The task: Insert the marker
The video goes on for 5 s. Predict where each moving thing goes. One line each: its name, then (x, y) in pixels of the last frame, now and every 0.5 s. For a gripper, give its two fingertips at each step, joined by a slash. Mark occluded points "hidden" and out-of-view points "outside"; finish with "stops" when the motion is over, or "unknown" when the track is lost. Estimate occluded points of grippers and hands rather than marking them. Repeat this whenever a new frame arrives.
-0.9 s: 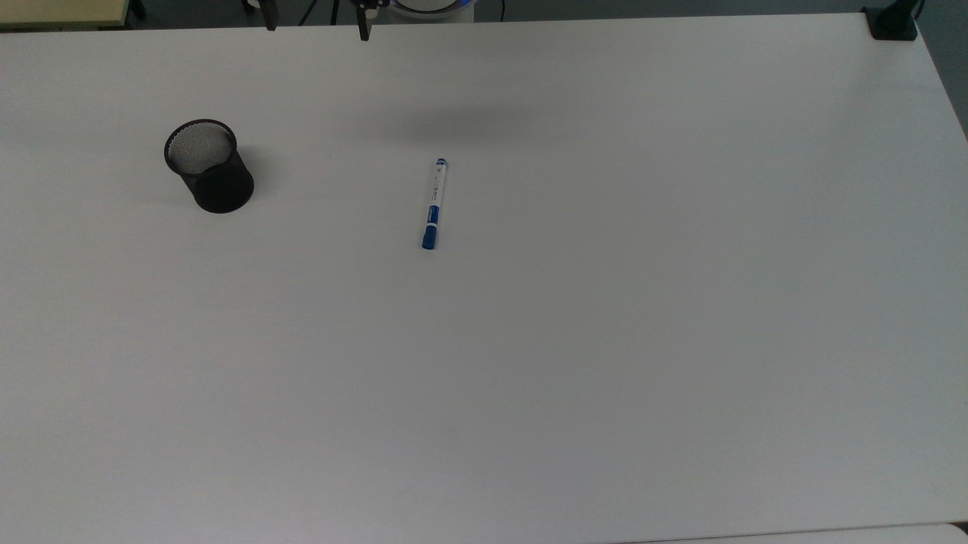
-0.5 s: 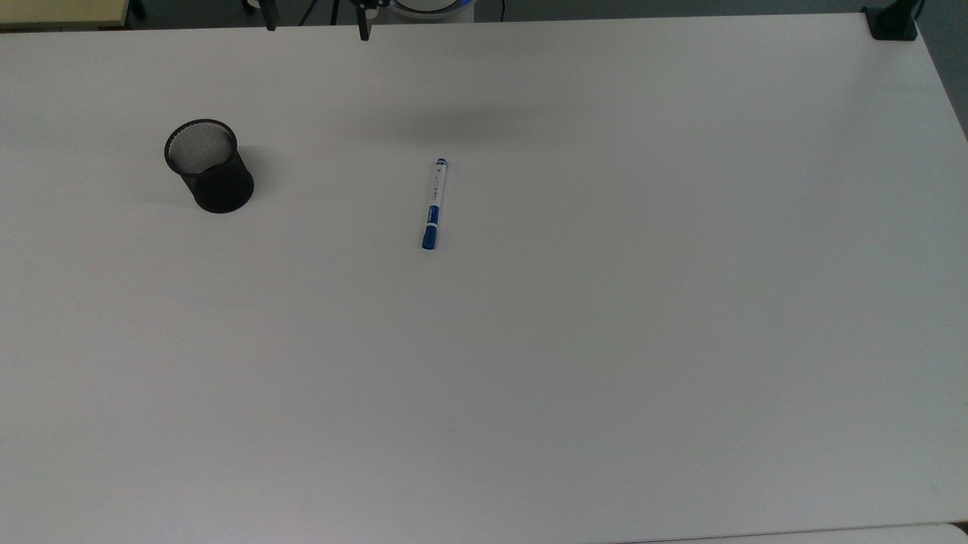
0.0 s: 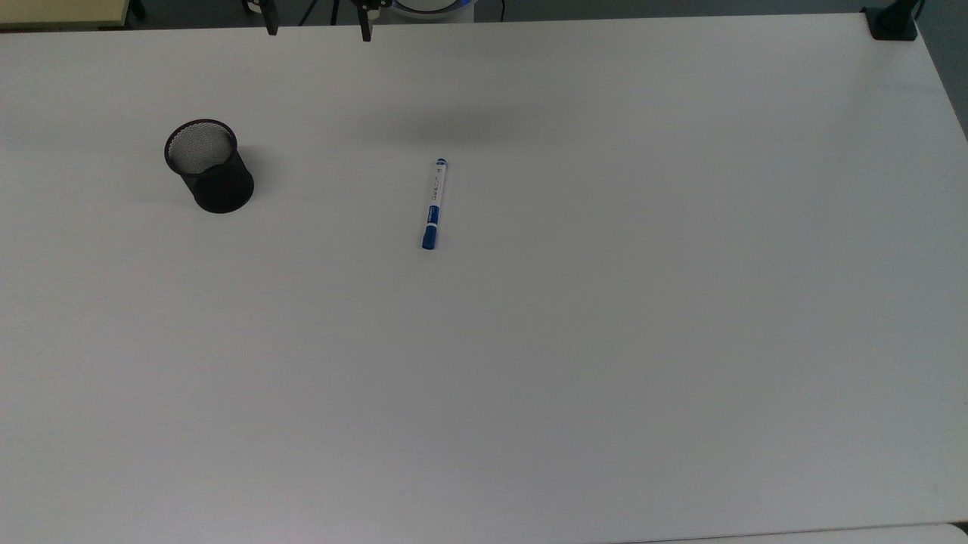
blue and white marker: (434, 204) (434, 204) (434, 204) (434, 204) (434, 204) (432, 205) (359, 172) (234, 146) (176, 140) (194, 144) (204, 149)
gripper: (279, 33)/(364, 37) (333, 109)/(409, 105) (384, 197)/(446, 202) (401, 227)/(448, 232) (416, 238)/(454, 242) (426, 242)/(438, 243) (357, 206)/(370, 208) (199, 158)/(214, 163) (140, 157)/(155, 162) (164, 164)/(179, 167) (177, 171)/(192, 175)

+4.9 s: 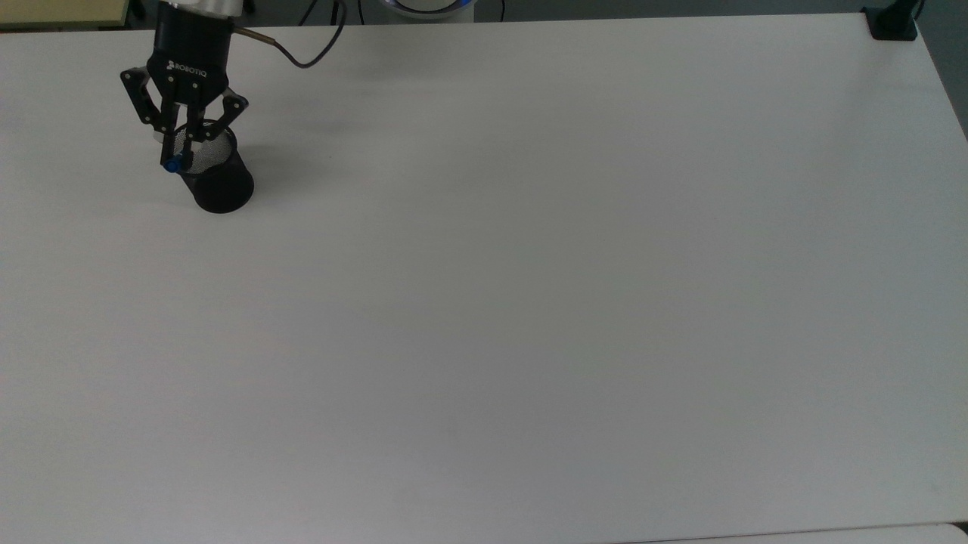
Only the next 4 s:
gripper: (170, 169)/(184, 172) (184, 171)/(198, 174) (152, 156)/(166, 160) (146, 153)/(173, 162) (129, 135)/(173, 151) (133, 87)/(204, 116) (236, 30)/(312, 49) (303, 62)/(380, 80) (292, 75)/(374, 88)

